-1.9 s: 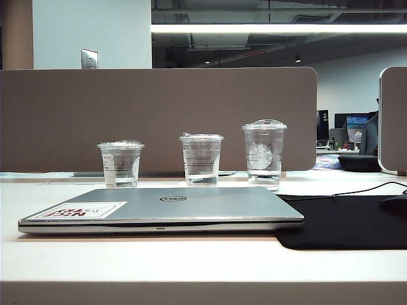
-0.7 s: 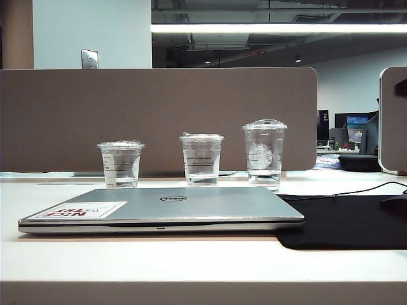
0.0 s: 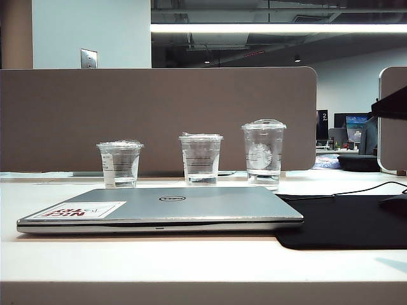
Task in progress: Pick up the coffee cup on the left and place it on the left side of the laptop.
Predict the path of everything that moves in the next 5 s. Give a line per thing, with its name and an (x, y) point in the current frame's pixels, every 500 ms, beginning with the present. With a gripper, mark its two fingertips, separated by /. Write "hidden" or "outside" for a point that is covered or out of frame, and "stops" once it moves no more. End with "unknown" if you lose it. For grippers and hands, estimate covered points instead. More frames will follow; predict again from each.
robot's left gripper: outside outside (7, 41)/(21, 40) (61, 145)/(91, 142) (70, 160)/(101, 155) (91, 163)/(118, 159) (100, 180)/(126, 177) (108, 183)/(133, 181) (112, 180)/(138, 179) (118, 180)/(138, 180) (118, 178)/(136, 178)
robot's right gripper: (377, 110)/(377, 110) (377, 110)/(377, 110) (377, 110)/(377, 110) (384, 112)/(384, 112) (389, 113)/(389, 113) (388, 113)/(388, 113) (382, 113)/(382, 113) stops

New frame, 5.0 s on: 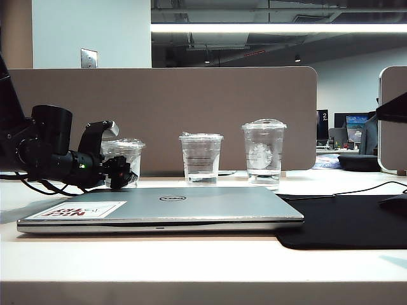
small clear lidded plastic cup: (122, 163) (119, 161) (89, 153) (60, 145) (40, 154) (33, 173) (27, 178) stops
robot's left gripper: (118, 178)/(136, 178) (118, 175)/(135, 174) (96, 161)/(113, 160) (62, 155)/(82, 154) (34, 177)/(55, 176) (30, 185)/(52, 184) (22, 192)/(45, 193) (22, 193)/(46, 194) (15, 199)/(57, 198) outside/(30, 189) outside/(24, 159)

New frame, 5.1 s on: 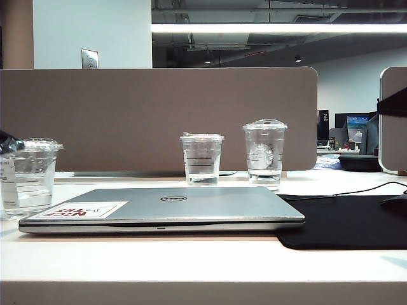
robot's left gripper: outside/(25, 145) outside outside outside outside outside outside outside outside outside outside
robot's right gripper: (383, 109)/(383, 109) (391, 76)/(391, 76) outside outside outside outside stops

